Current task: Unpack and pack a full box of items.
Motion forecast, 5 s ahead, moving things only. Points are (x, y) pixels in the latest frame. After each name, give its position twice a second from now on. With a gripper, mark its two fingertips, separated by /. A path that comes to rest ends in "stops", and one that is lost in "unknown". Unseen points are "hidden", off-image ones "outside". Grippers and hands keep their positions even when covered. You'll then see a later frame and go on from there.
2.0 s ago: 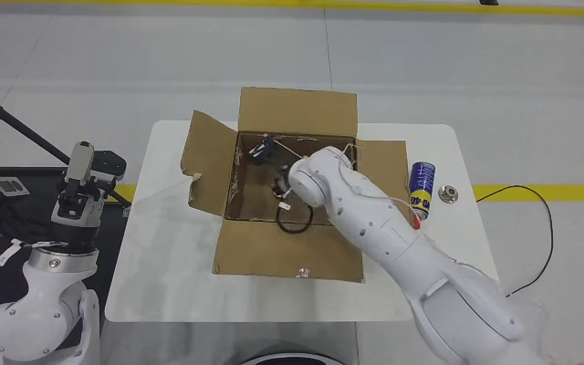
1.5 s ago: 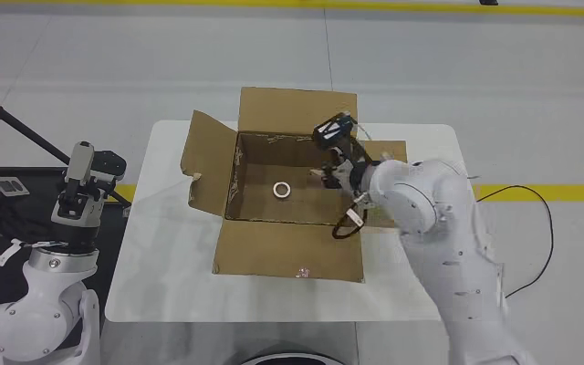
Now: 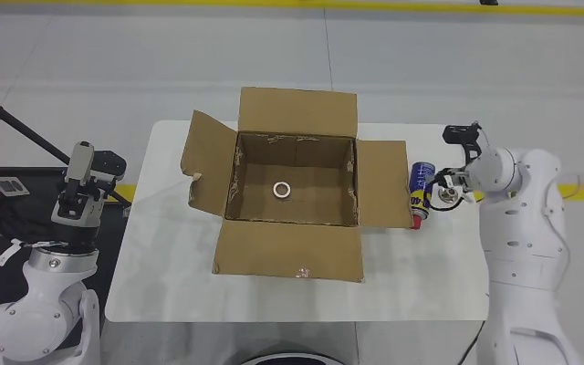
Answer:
blue WD-40 spray can: (421, 193) (421, 193) (421, 193) (421, 194) (425, 187) (440, 120) (340, 126) (325, 155) (311, 183) (307, 189) (307, 188)
robot's right gripper: (423, 178)/(468, 180) (439, 178)/(473, 184) (406, 181)/(451, 183) (399, 192)/(441, 192) (409, 186)/(435, 187) (419, 118)/(447, 120) (320, 133)/(346, 120) (288, 180)/(309, 161) (294, 195)/(312, 176) (299, 201)/(316, 181) (298, 200)/(314, 180)

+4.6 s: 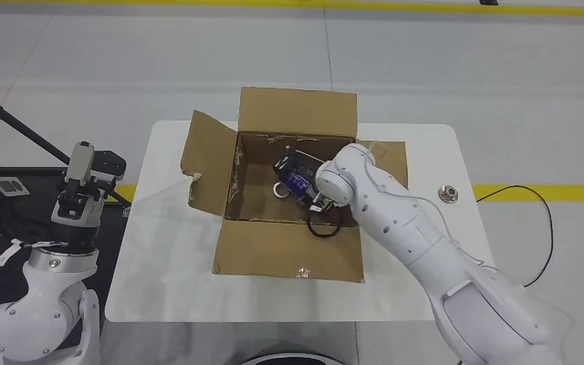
round metal flange: (448, 193) (448, 193) hidden (448, 193) (448, 193) (448, 193) (448, 193) (440, 190) (401, 172) (362, 155) (315, 174)
robot's right gripper: (299, 201)/(315, 181) (297, 199)/(315, 178) (293, 189)/(328, 151) (371, 144)/(427, 117) (435, 162)/(490, 167) (442, 182)/(471, 188) (440, 187)/(462, 192) (438, 188)/(457, 193) (446, 170)/(454, 172) (397, 122)/(405, 121) (304, 182)/(310, 177)

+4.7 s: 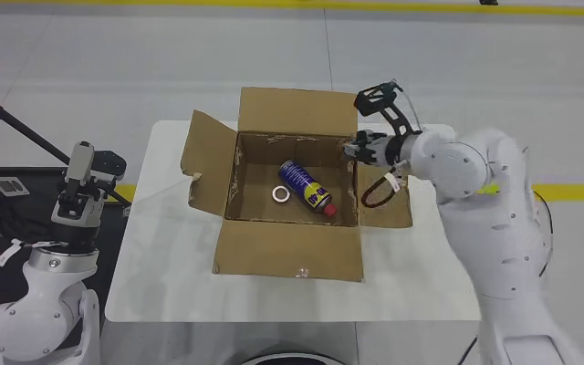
round metal flange: (347, 148) (294, 191) (286, 207) (290, 212) stops
robot's left gripper: (109, 155)/(82, 146) (109, 155)/(82, 146) (109, 155)/(82, 146) (109, 155)/(82, 146) (104, 153)/(78, 144) (128, 162)/(119, 150) (174, 177)/(183, 166) (185, 184)/(198, 174) (214, 190)/(231, 185) (234, 196)/(254, 189) (234, 196)/(254, 186)
robot's right gripper: (345, 147)/(352, 143) (291, 190)/(297, 185) (280, 206)/(286, 201) (284, 211)/(290, 205) (274, 213)/(294, 192) (266, 185)/(306, 152) (290, 170)/(334, 139) (323, 150)/(366, 131) (387, 139)/(420, 143) (414, 156)/(436, 171) (387, 172)/(402, 177)

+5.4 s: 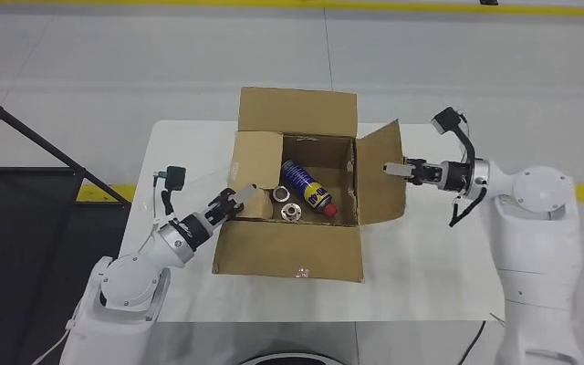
brown cardboard box: (300, 184) (297, 184) (295, 184) (293, 184) (293, 184) (294, 172) (294, 169) (294, 169) (294, 170) (293, 178) (293, 185)
robot's left gripper: (235, 196)/(254, 186) (234, 196)/(252, 185) (214, 183)/(223, 170) (200, 232)/(204, 226) (219, 262)/(223, 264) (223, 245)/(214, 247) (232, 211)/(223, 209) (236, 188)/(229, 174) (237, 185)/(240, 169) (237, 184)/(247, 170) (241, 184)/(251, 170)
robot's right gripper: (384, 167)/(387, 166) (335, 176)/(343, 166) (306, 189)/(328, 174) (304, 193)/(327, 175) (316, 168)/(338, 151) (337, 123)/(366, 126) (344, 112)/(373, 119) (346, 105)/(371, 120) (341, 100)/(353, 118) (360, 99)/(353, 113) (370, 133)/(353, 142)

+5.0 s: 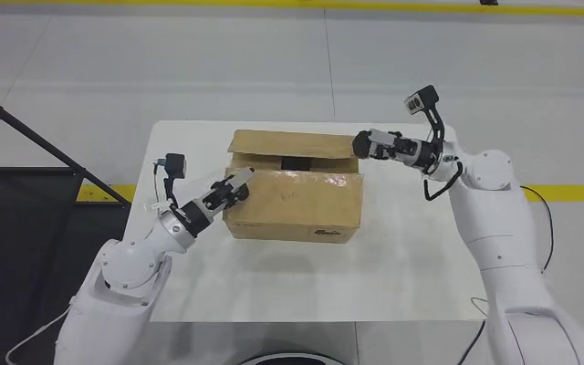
clear packing tape strip: (187, 185) (187, 185) (187, 185) (187, 185) (187, 185) (187, 181) (186, 170) (188, 159) (203, 149) (217, 139) (244, 134)
robot's left gripper: (241, 184)/(251, 170) (241, 181)/(251, 165) (205, 159)/(203, 141) (172, 164)/(170, 141) (185, 218)/(183, 188) (197, 205)/(178, 172) (184, 175)/(158, 145) (161, 143)/(138, 114) (160, 112)/(143, 85) (203, 108)/(204, 83) (257, 111)/(274, 90)
robot's right gripper: (370, 133)/(353, 142) (352, 141)/(342, 163) (346, 150)/(339, 174) (345, 151)/(338, 175) (345, 151)/(338, 175) (345, 151)/(338, 175) (345, 151)/(338, 175) (345, 151)/(338, 175) (346, 153)/(339, 176) (349, 153)/(342, 174) (375, 149)/(361, 164)

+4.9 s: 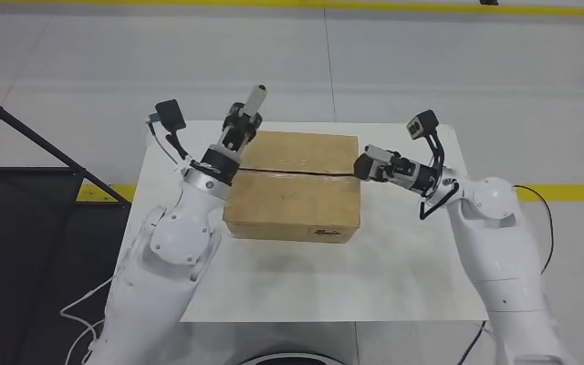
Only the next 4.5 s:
clear packing tape strip: (240, 133) (262, 135) (278, 140) (284, 150) (290, 161) (293, 165) (293, 167) stops
robot's left gripper: (247, 110)/(262, 89) (288, 120)/(312, 102) (311, 131)/(341, 115) (323, 137)/(355, 121) (337, 139)/(372, 125) (343, 140)/(380, 127) (348, 127)/(384, 113) (225, 113)/(229, 89) (180, 163)/(169, 145) (202, 172)/(194, 155)
robot's right gripper: (367, 148)/(355, 164) (397, 155)/(379, 170) (410, 158)/(389, 173) (418, 162)/(395, 177) (432, 168)/(407, 182) (440, 170)/(413, 184) (438, 167)/(409, 181) (381, 145)/(359, 163) (325, 139)/(318, 163) (315, 147)/(314, 170)

